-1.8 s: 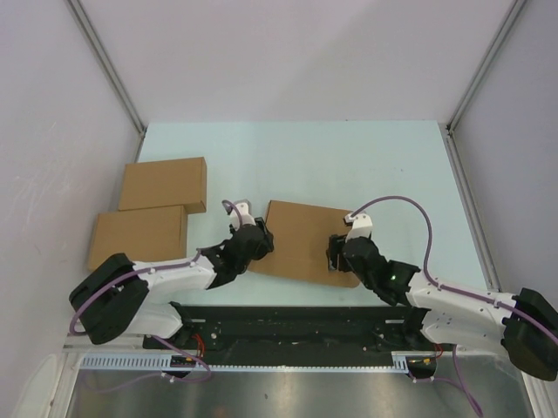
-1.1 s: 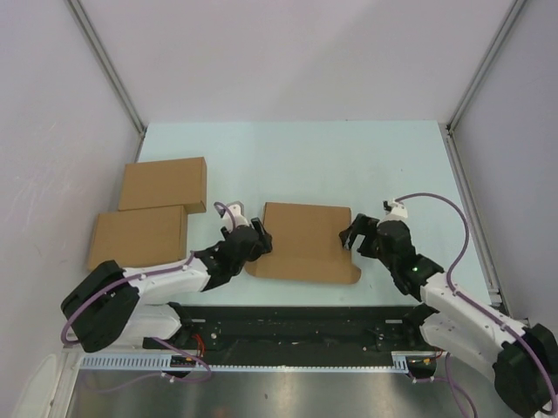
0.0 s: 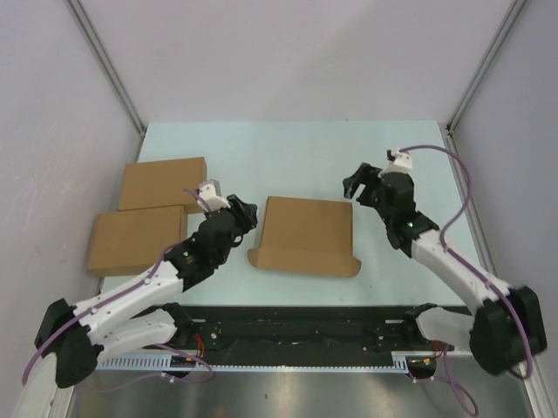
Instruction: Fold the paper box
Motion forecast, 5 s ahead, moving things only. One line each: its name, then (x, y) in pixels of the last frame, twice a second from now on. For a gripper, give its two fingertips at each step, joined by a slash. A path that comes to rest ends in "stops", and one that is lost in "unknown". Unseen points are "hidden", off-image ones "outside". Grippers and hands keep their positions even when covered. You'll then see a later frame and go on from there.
brown cardboard box with flap: (307, 237) (307, 237) (306, 239) (299, 239) (294, 239) (291, 240) (287, 241) stops
robot's left gripper: (243, 210)/(255, 206) (268, 268)/(268, 268) (288, 279)/(288, 279) (270, 258)/(270, 258) (242, 241)/(244, 241) (215, 237)/(219, 235) (223, 234)/(226, 231) (222, 249)/(226, 247) (230, 254)/(233, 252) (233, 251)/(236, 249) (235, 250)/(237, 248)
robot's right gripper: (346, 181)/(367, 186) (336, 186)/(345, 187) (338, 199)/(346, 200) (339, 224)/(346, 225) (341, 232)/(349, 233) (298, 235)/(304, 233) (291, 236)/(298, 234) (317, 212)/(321, 212) (313, 224)/(318, 223) (324, 219)/(333, 218) (325, 225)/(333, 224)

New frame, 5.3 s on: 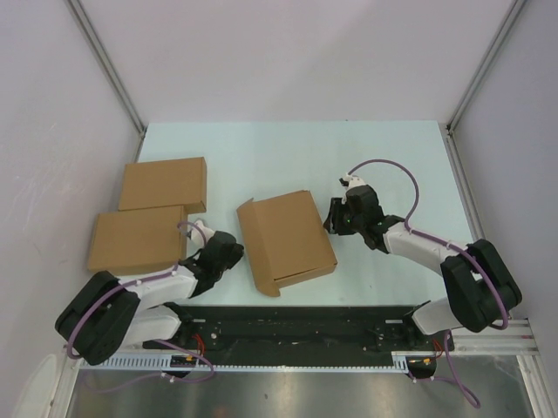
brown cardboard box with flap: (286, 241) (286, 238) (284, 238) (282, 238) (281, 238) (279, 237) (301, 218) (321, 202) (321, 203) (311, 200) (301, 198)
robot's left gripper: (238, 249)/(241, 247) (250, 247)/(251, 245) (245, 247)/(247, 246) (233, 257)/(235, 256) (236, 256)/(237, 255) (238, 255)/(240, 253) (237, 255)/(239, 253) (238, 253)/(240, 251) (246, 241)/(248, 239) (275, 208)/(277, 206) (278, 212)/(280, 210)
robot's right gripper: (324, 225)/(333, 224) (322, 224)/(330, 223) (319, 222)/(327, 222) (328, 221)/(338, 220) (318, 229)/(328, 229) (317, 226)/(325, 226) (318, 223)/(326, 224) (330, 226)/(338, 228) (335, 230)/(345, 231) (334, 213)/(346, 215) (328, 208)/(340, 209)

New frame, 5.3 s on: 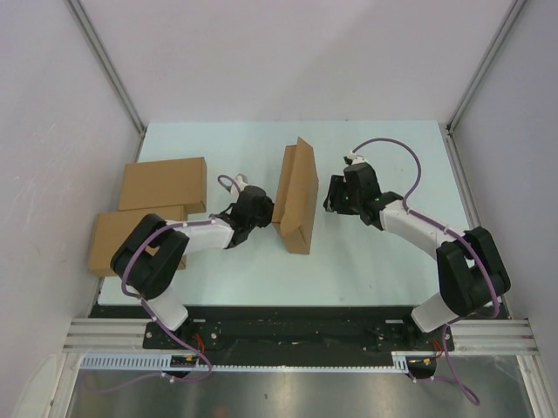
brown cardboard box with flap: (296, 197) (297, 197) (297, 197) (297, 197) (297, 197) (299, 196) (306, 194) (307, 192) (304, 191) stops
robot's left gripper: (278, 210)/(280, 208) (278, 205)/(280, 203) (248, 192)/(256, 181) (255, 177)/(264, 165) (276, 175)/(287, 167) (289, 186)/(299, 182) (296, 183)/(307, 181) (298, 182)/(311, 180) (287, 182)/(303, 178) (269, 180)/(285, 174) (281, 183)/(297, 179)
robot's right gripper: (325, 204)/(338, 205) (325, 205)/(338, 206) (326, 204)/(339, 206) (328, 197)/(345, 201) (324, 191)/(340, 195) (324, 190)/(340, 194) (327, 184)/(345, 189) (334, 174)/(352, 181) stops

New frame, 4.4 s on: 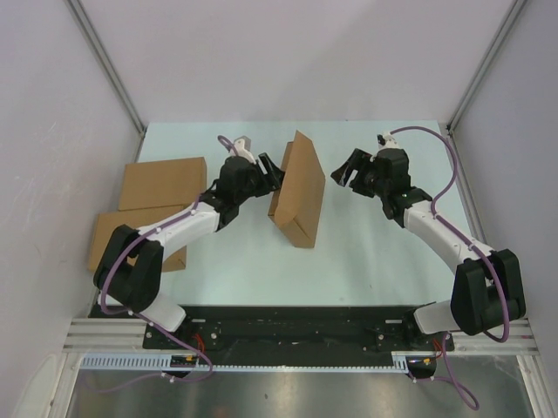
brown cardboard box with flap: (298, 191) (301, 191) (304, 191) (306, 192) (307, 192) (309, 192) (311, 192) (309, 193) stops
robot's left gripper: (270, 180)/(286, 175) (279, 182)/(294, 178) (286, 179)/(302, 174) (279, 173)/(294, 167) (287, 175)/(300, 169) (295, 178)/(304, 174) (299, 179)/(308, 176) (301, 182)/(310, 179) (300, 186)/(309, 182) (299, 190)/(311, 185) (290, 188)/(302, 182)

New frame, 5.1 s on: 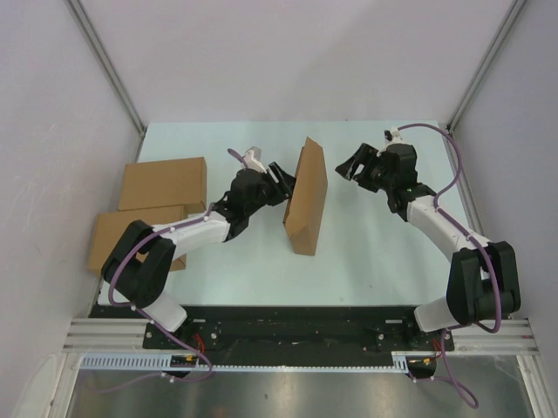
brown cardboard box with flap: (306, 197) (307, 197) (311, 198) (311, 198) (311, 198) (311, 198) (311, 198) (319, 192) (327, 185) stops
robot's left gripper: (290, 188)/(302, 183) (289, 190)/(303, 184) (284, 189)/(300, 183) (265, 176)/(280, 168) (282, 154)/(291, 146) (287, 146)/(296, 137) (287, 148)/(296, 140) (287, 149)/(296, 141) (287, 143)/(295, 135) (275, 138)/(284, 130) (289, 142)/(297, 135)
robot's right gripper: (338, 168)/(354, 176) (338, 166)/(354, 174) (338, 167)/(354, 174) (343, 166)/(360, 173) (352, 192)/(368, 196) (316, 259)/(330, 256) (312, 241)/(326, 241) (326, 229)/(341, 231) (355, 214)/(369, 219) (367, 207)/(380, 214) (344, 225)/(351, 227)

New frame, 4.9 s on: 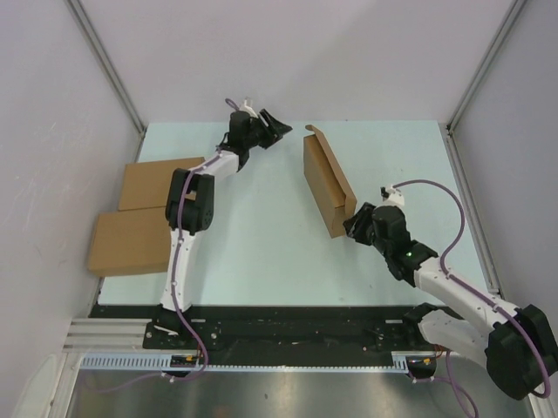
brown cardboard box with flap: (330, 183) (331, 184) (332, 184) (332, 183) (332, 183) (332, 183) (335, 185) (340, 188) (345, 191) (341, 193) (341, 193)
robot's left gripper: (283, 136)/(291, 129) (304, 150)/(312, 144) (296, 172)/(304, 166) (293, 168)/(294, 167) (285, 144)/(285, 144) (309, 146)/(309, 146) (311, 165)/(311, 165) (300, 170)/(300, 170) (299, 170)/(299, 170) (293, 166)/(293, 166) (294, 153)/(294, 153)
robot's right gripper: (346, 222)/(353, 224) (350, 220)/(357, 223) (353, 219)/(360, 223) (366, 220)/(366, 220) (364, 225)/(364, 225) (352, 226)/(352, 226) (356, 222)/(356, 222) (360, 223)/(360, 223) (361, 224)/(361, 224) (362, 204)/(362, 204) (329, 207)/(330, 208)

